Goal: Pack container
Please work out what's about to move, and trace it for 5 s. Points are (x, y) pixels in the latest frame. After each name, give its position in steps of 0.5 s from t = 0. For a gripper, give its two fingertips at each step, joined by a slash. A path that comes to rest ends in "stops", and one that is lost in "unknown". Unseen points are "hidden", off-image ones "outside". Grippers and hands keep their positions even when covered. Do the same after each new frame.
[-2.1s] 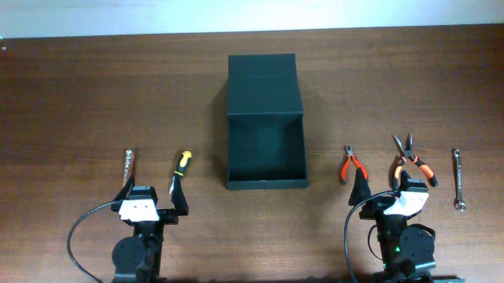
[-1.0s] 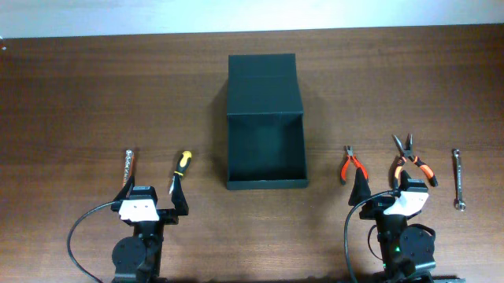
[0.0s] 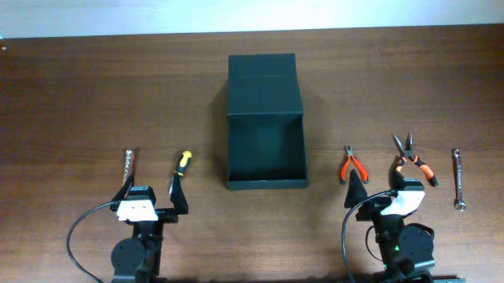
robot's left gripper: (133, 176)/(175, 174) (133, 174)/(177, 172) (150, 180)/(189, 177) stops
robot's right gripper: (354, 172)/(393, 173) (355, 171)/(396, 173) (344, 166)/(385, 168) (330, 159)/(368, 160) (328, 176)/(363, 179) (326, 171)/(361, 175) (326, 172)/(360, 176) (334, 170)/(350, 172) (340, 170)/(343, 170) (342, 169)/(342, 169) (327, 122)/(327, 122)

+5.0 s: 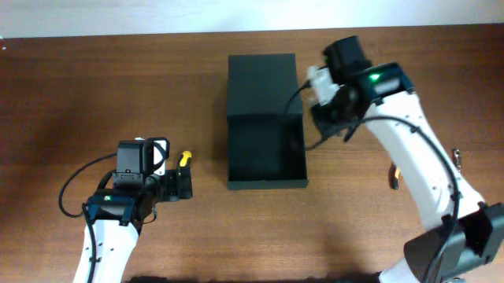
small red cutting pliers: hidden hidden hidden (270, 148) (275, 156) stops
robot's left gripper: (149, 181)/(188, 178) (125, 185)/(164, 174) (99, 160)/(146, 151) stops
robot's right gripper: (327, 122)/(327, 122) (277, 142)/(277, 142) (271, 145)/(271, 145) (274, 153)/(274, 153) (279, 174)/(287, 163) (299, 105)/(323, 89) (441, 117)/(478, 129) (412, 164)/(442, 178) (392, 164)/(425, 179) (385, 166)/(416, 180) (396, 169)/(408, 174)

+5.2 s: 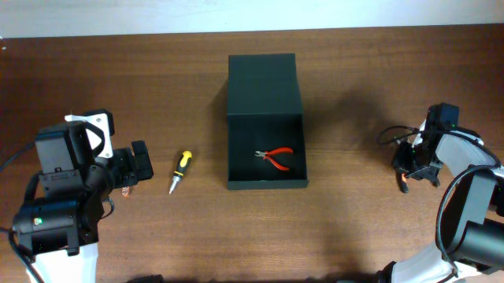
orange and black needle-nose pliers: (415, 165) (407, 166) (373, 110) (301, 141) (258, 162) (262, 164) (267, 162) stops
robot's right gripper: (399, 170)/(404, 172) (399, 170)/(399, 170) (365, 117)/(366, 117) (284, 150)/(284, 150) (267, 169)/(267, 169) (269, 173)/(269, 173) (275, 175)/(284, 161) (274, 176)/(284, 160) (270, 181)/(288, 155) (270, 161)/(293, 133) (419, 78)/(473, 88)

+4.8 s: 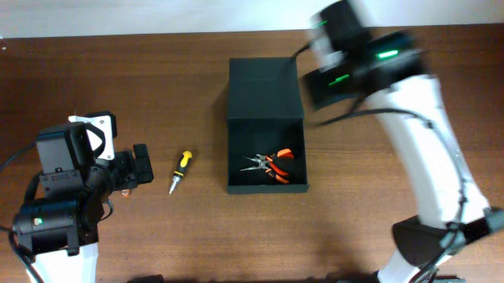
silver wrench: hidden (458, 180) (458, 180) (458, 180) (458, 180) (458, 180) (458, 180) (457, 180) (456, 179) (449, 163) (438, 134)
robot's right gripper: (311, 95)/(353, 77) (481, 108)/outside (456, 145)/(500, 158) (433, 163)/(471, 170) (442, 166)/(478, 178) (438, 170)/(468, 180) (445, 174)/(464, 180) (449, 176)/(462, 180) (454, 177)/(458, 179) (455, 178)/(456, 178) (437, 136)/(437, 136)

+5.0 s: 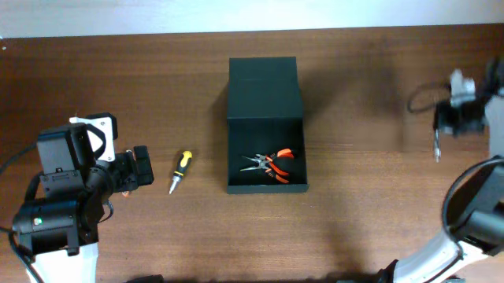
silver wrench: (437, 132) (353, 90) (271, 134) (272, 153) (271, 165) stops
robot's left gripper: (99, 162)/(147, 155) (99, 164)/(147, 156) (99, 164)/(147, 157) (99, 164)/(147, 157) (99, 165)/(147, 157) (131, 154)/(176, 163) (162, 157)/(199, 168) (166, 156)/(200, 166) (162, 170)/(196, 178) (164, 174)/(197, 182) (170, 173)/(194, 179)
robot's right gripper: (436, 128)/(436, 128) (321, 85)/(322, 85) (269, 134)/(269, 133) (266, 153)/(266, 153) (268, 172)/(273, 143) (291, 73)/(326, 38) (412, 73)/(460, 77) (400, 105)/(441, 112) stops

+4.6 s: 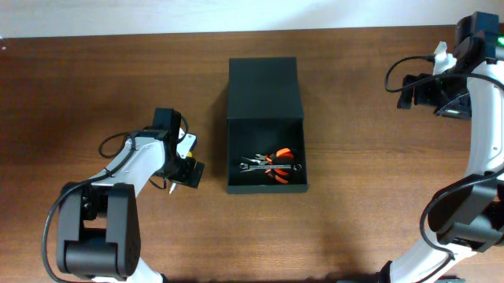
yellow and black screwdriver: (180, 171) (180, 171) (180, 171) (180, 164) (180, 155) hidden (257, 154) (256, 151) (252, 147) stops
robot's left gripper: (164, 173)/(197, 182) (171, 172)/(193, 178) (175, 173)/(188, 176) (178, 173)/(185, 175) (177, 157)/(185, 159) (249, 126)/(253, 134) (257, 150)/(258, 157) (253, 144)/(258, 164) (194, 93)/(227, 124) (45, 128)/(103, 127) (104, 162)/(143, 163)

